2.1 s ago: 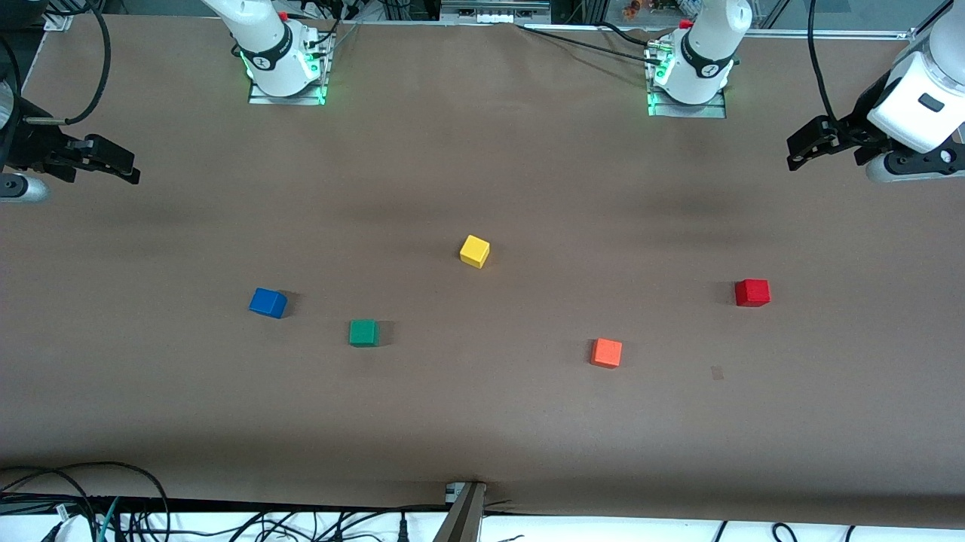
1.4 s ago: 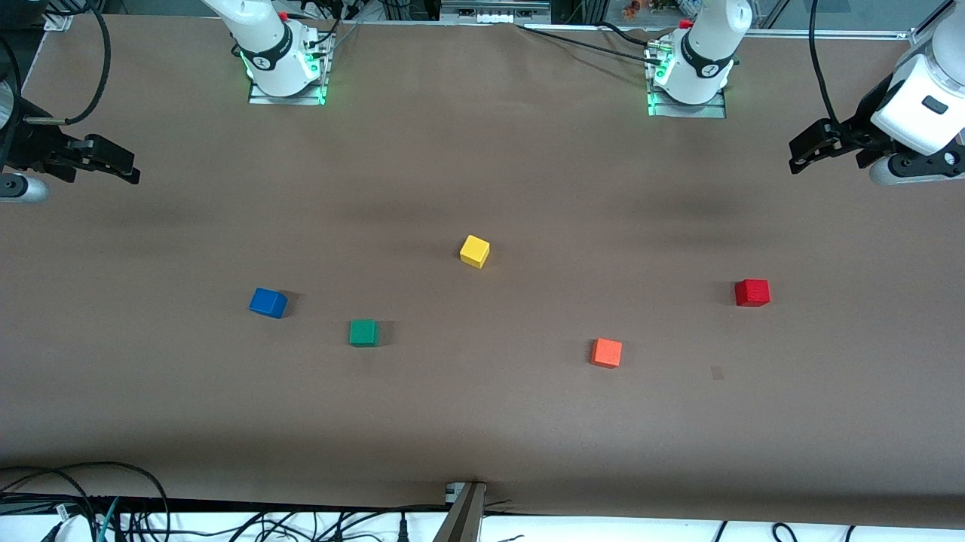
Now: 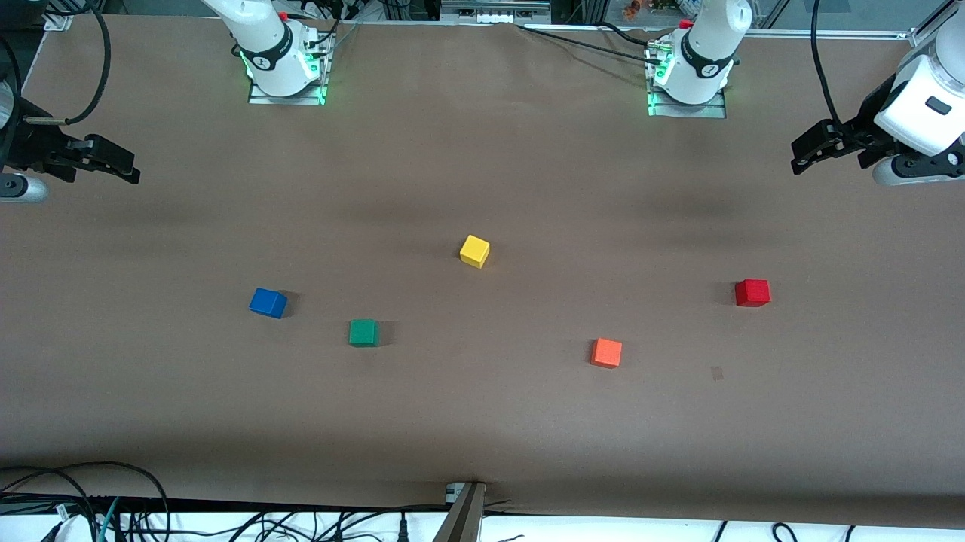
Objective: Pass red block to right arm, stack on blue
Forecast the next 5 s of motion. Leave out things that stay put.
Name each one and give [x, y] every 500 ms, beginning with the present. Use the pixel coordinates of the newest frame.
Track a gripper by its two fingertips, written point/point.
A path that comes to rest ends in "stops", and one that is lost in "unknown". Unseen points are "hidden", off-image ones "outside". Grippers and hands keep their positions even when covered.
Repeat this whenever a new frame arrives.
robot's left gripper: [796, 167]/[857, 162] [797, 167]/[858, 162] [797, 167]/[858, 162] [797, 167]/[858, 162] [791, 166]/[853, 162] [783, 173]/[843, 170] [781, 183]/[840, 179] [795, 178]/[853, 173] [808, 207]/[861, 205] [782, 240]/[828, 236] [749, 266]/[789, 263]

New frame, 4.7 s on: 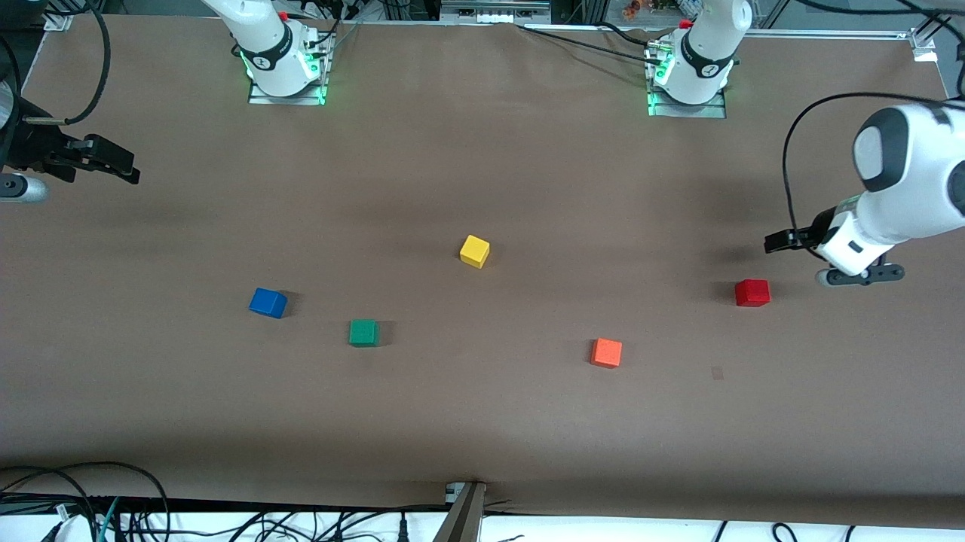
red block: [752, 292] [752, 292] [752, 292] [752, 292] [754, 294] [757, 298] [761, 302] [750, 303] [706, 293] [659, 271] [611, 247]
robot's left gripper: [766, 249]/[809, 245] [739, 277]/[778, 273] [736, 282]/[775, 279] [734, 285]/[772, 283] [735, 287]/[765, 285] [743, 289]/[766, 288] [753, 293]/[777, 299] [745, 294]/[768, 306] [703, 280]/[719, 299] [666, 259]/[670, 286] [616, 234]/[610, 265]
robot's right gripper: [76, 177]/[134, 178] [76, 177]/[134, 178] [76, 177]/[134, 178] [76, 177]/[134, 178] [76, 177]/[134, 178] [76, 176]/[134, 178] [80, 176]/[138, 177] [157, 179]/[202, 174] [267, 209]/[289, 204] [362, 240]/[375, 245] [454, 250]/[461, 266]

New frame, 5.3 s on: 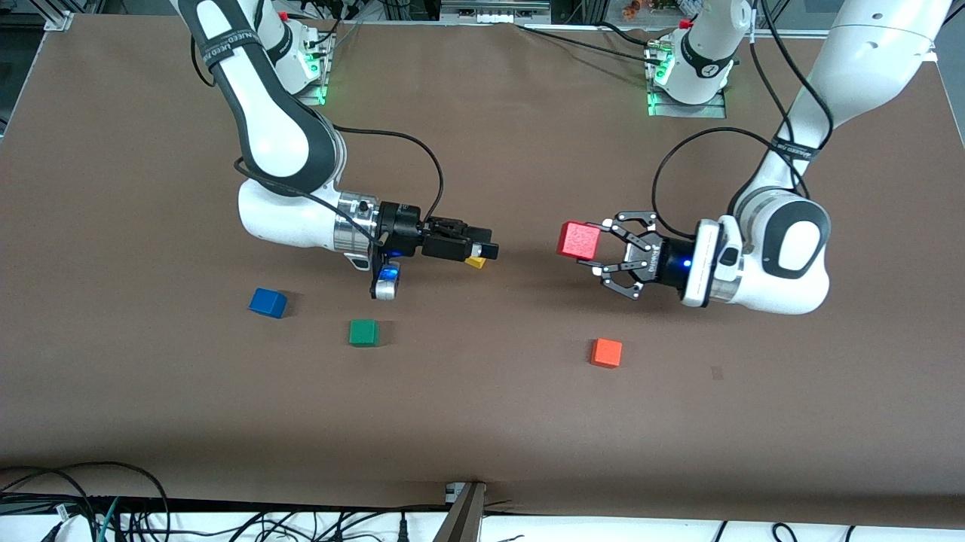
red block: [577, 241] [544, 250] [532, 256] [532, 260] [532, 265] [531, 266] [531, 265] [529, 264] [523, 265] [493, 276] [424, 291]
robot's left gripper: [583, 228]/[576, 260] [544, 238]/[539, 270] [538, 243]/[534, 275] [536, 247]/[532, 279] [537, 251]/[533, 283] [537, 251]/[533, 283] [535, 249]/[531, 281] [537, 244]/[531, 280] [575, 247]/[569, 303] [637, 245]/[627, 299] [723, 228]/[711, 280]
robot's right gripper: [491, 237]/[497, 251] [509, 232]/[514, 242] [506, 242]/[514, 248] [513, 240]/[525, 245] [515, 241]/[526, 245] [523, 256]/[531, 262] [534, 266]/[539, 269] [535, 265]/[540, 269] [524, 270]/[533, 271] [489, 283]/[507, 277] [419, 298]/[441, 288]

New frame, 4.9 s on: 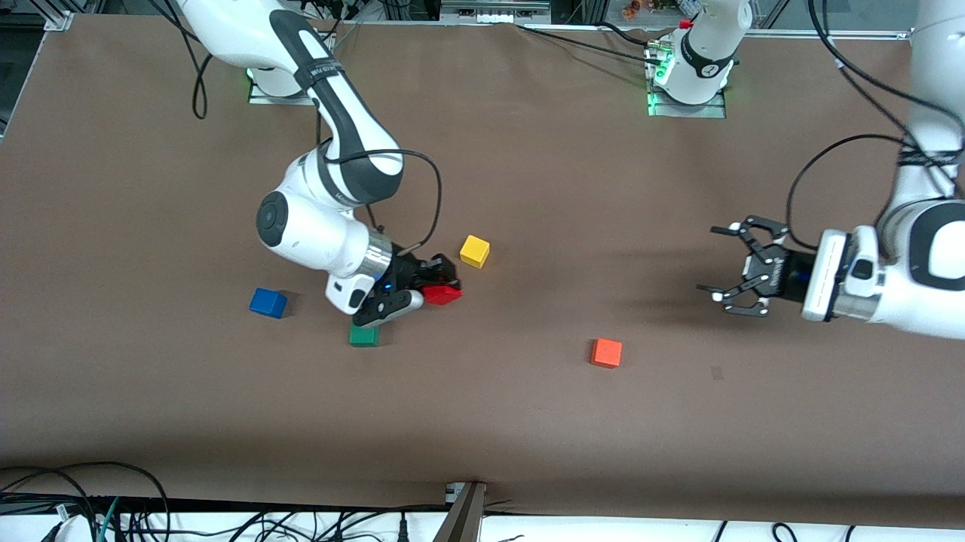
red block: [440, 289] [314, 303] [232, 308] [243, 302] [249, 300] stops
robot's left gripper: [713, 231]/[700, 283] [816, 197]/[821, 253] [876, 161]/[914, 209] [872, 159]/[925, 197] [857, 153]/[913, 189] [831, 144]/[893, 178] [801, 147]/[870, 158] [813, 169]/[875, 170] [806, 182]/[866, 184] [823, 179]/[886, 180] [824, 179]/[887, 180]
robot's right gripper: [431, 296]/[453, 287] [294, 314]/[320, 307] [219, 312]/[246, 310] [235, 304]/[259, 304] [240, 302]/[265, 302] [242, 301]/[267, 301] [231, 301]/[272, 301] [205, 285]/[248, 285] [117, 236]/[173, 233] [81, 201]/[140, 197] [86, 176]/[144, 174]

